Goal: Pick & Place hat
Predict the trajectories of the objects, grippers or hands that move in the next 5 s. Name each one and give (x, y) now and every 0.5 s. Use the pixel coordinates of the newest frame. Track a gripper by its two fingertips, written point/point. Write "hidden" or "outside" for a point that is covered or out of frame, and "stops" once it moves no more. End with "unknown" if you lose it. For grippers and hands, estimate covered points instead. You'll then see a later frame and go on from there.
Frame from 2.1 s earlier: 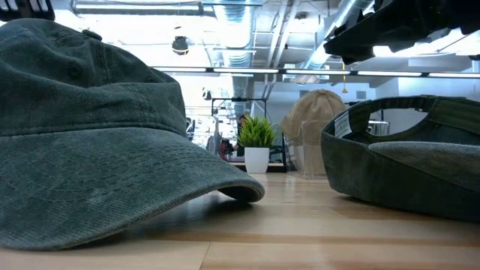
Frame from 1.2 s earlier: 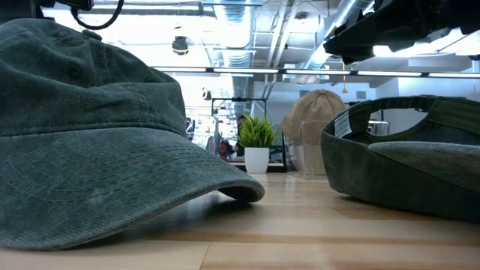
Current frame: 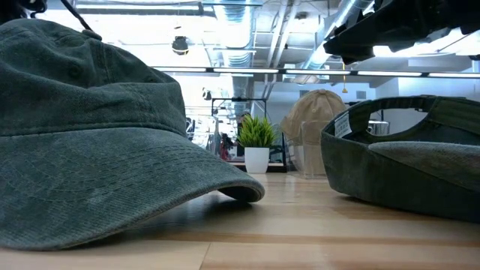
faded green baseball cap: (97, 139) (97, 139) (97, 139) (97, 139) (99, 136) (107, 130) (119, 126) (115, 127) (111, 127) (105, 130) (108, 142)
robot's left gripper: (31, 132)/(25, 132) (37, 131)/(28, 131) (39, 130)/(31, 130) (38, 130)/(38, 130) (35, 106)/(34, 106) (58, 53)/(58, 52) (89, 2)/(89, 2) outside (47, 14)/(47, 13) (52, 8)/(52, 8) outside

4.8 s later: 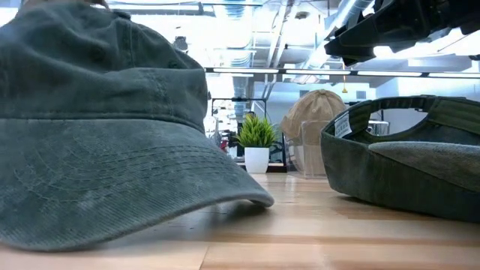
tan baseball cap: (64, 67) (75, 62) (123, 48) (172, 35) (221, 21) (231, 29) (237, 29) (238, 30) (243, 27) (245, 23) (243, 19)
faded green baseball cap: (106, 130) (113, 159) stops
robot's left gripper: (64, 0)/outside outside outside outside outside outside outside outside outside outside outside
robot's right gripper: (339, 42)/(326, 50) (339, 43)/(326, 51) (339, 41)/(325, 49) (332, 32)/(320, 41) outside outside outside outside (293, 28)/(287, 35) (260, 30)/(258, 36) (265, 23)/(265, 23)

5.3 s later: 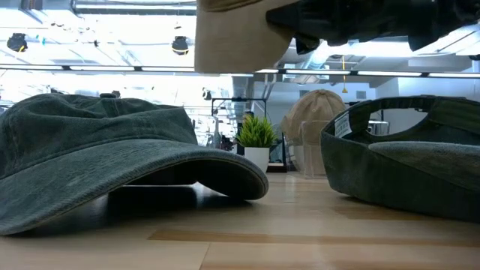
tan baseball cap: (242, 16) (240, 24) (236, 24) (224, 22) (227, 11) (235, 11) (239, 19) (238, 22) stops
robot's right gripper: (268, 19)/(267, 19) (273, 26)/(273, 26) (278, 27)/(278, 27) (278, 40)/(278, 40) (276, 18)/(276, 18) (278, 15)/(278, 15) (282, 25)/(282, 25) (281, 22)/(281, 22) (283, 15)/(282, 15) (280, 18)/(280, 18) (264, 26)/(263, 26)

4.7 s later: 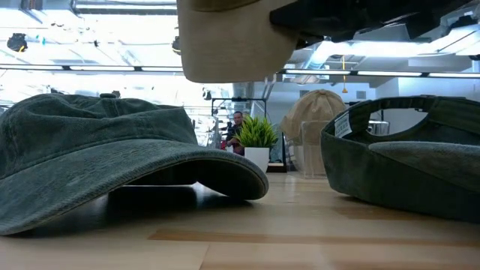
tan baseball cap: (235, 21) (236, 22) (236, 22) (236, 22) (236, 22) (237, 20) (237, 21) (237, 27) (238, 30) stops
robot's right gripper: (271, 19)/(271, 19) (262, 28)/(262, 28) (263, 28)/(262, 28) (263, 28)/(262, 28) (262, 26)/(262, 26) (262, 26)/(262, 26) (263, 29)/(262, 30) (264, 30)/(264, 30) (266, 38)/(266, 39) stops

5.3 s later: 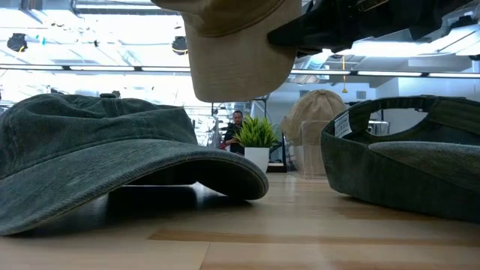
tan baseball cap: (236, 33) (237, 32) (238, 32) (239, 32) (239, 31) (239, 31) (239, 32) (239, 22) hidden (234, 2) (232, 13)
robot's right gripper: (269, 39)/(269, 39) (268, 35)/(268, 35) (268, 35)/(268, 35) (269, 37)/(269, 37) (268, 36)/(268, 36) (268, 37)/(268, 37) (269, 38)/(269, 38) (271, 25)/(271, 25) outside outside (273, 9)/(273, 9)

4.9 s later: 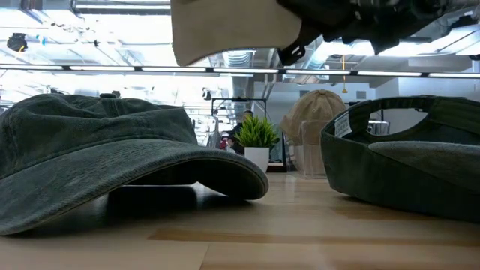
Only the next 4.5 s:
tan baseball cap: (233, 11) (229, 21) (228, 26) (228, 25) (228, 25) (229, 32) (221, 29) (206, 24) stops
robot's right gripper: (276, 2)/(276, 2) (271, 21)/(271, 21) (269, 27)/(269, 27) (272, 22)/(272, 22) (272, 22)/(272, 23) (274, 20)/(270, 25) (274, 36)/(263, 50) (282, 37)/(266, 55) outside outside

